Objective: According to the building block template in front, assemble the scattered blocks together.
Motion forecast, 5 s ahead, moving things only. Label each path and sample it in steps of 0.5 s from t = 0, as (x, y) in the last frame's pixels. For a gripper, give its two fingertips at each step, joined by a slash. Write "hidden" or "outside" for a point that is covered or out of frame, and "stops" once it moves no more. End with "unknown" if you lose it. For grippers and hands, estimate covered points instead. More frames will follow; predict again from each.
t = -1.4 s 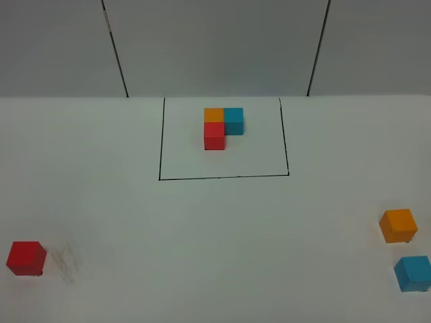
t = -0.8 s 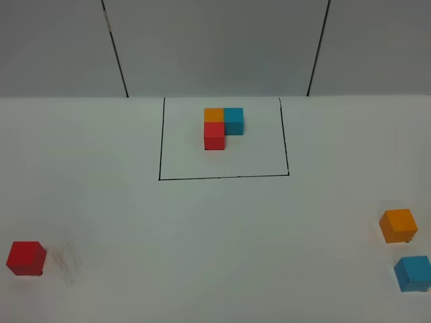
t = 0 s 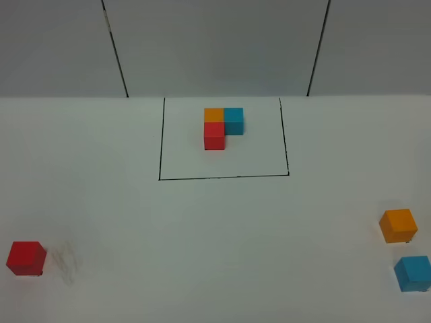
left gripper: outside outside outside outside outside outside outside outside (15, 247)/(0, 247) (25, 246)/(0, 246) (30, 249)/(0, 249)

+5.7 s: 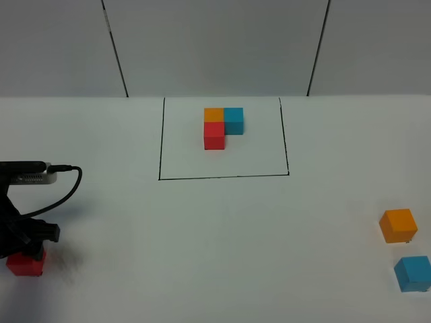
red cube: (26, 258) (26, 258) (26, 258) (26, 258) (26, 258) (26, 258) (26, 258) (21, 256) (21, 250) (31, 243) (67, 238)
left gripper: (38, 258)/(0, 258) (46, 267)/(0, 268) (48, 265)/(2, 266) (48, 263)/(3, 264) (47, 263)/(4, 263) (41, 262)/(8, 262) (41, 262)/(8, 262) (36, 261)/(3, 260) (36, 255)/(4, 250) (45, 249)/(17, 238) (75, 249)/(57, 231)

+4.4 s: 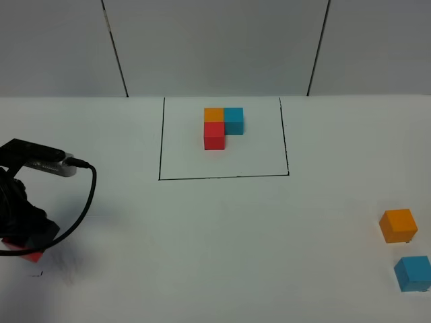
red cube: (24, 244) (60, 239) (95, 234) (131, 229) (165, 247) (195, 256) (213, 256) hidden hidden hidden hidden
left gripper: (39, 250)/(9, 239) (69, 249)/(49, 232) (98, 248)/(90, 225) (128, 248)/(130, 219) (163, 264)/(165, 236) (195, 274)/(195, 244) (214, 276)/(213, 246) (218, 290)/(218, 260) (223, 303)/(222, 271) (226, 304)/(226, 273) (216, 297)/(216, 266)

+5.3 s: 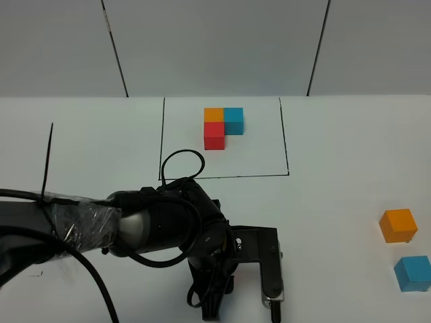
left gripper: (211, 297)/(213, 267) (212, 301)/(213, 270) (212, 303)/(213, 272) (213, 305)/(214, 271) (213, 308)/(214, 268) (211, 311)/(212, 265) (210, 314)/(211, 262) (202, 304)/(204, 252) (187, 287)/(189, 239) (140, 251)/(123, 216) (73, 214)/(53, 195)

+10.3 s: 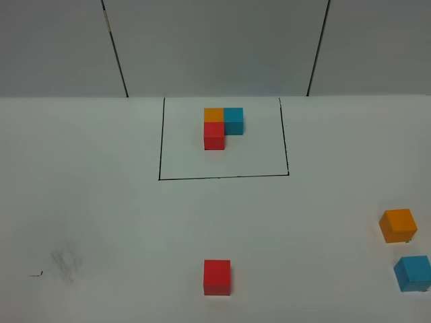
right gripper: outside outside outside outside outside outside (383, 212)/(430, 206) (379, 216)/(430, 210) (373, 222)/(429, 216) (370, 229)/(424, 223) (368, 235)/(422, 229)

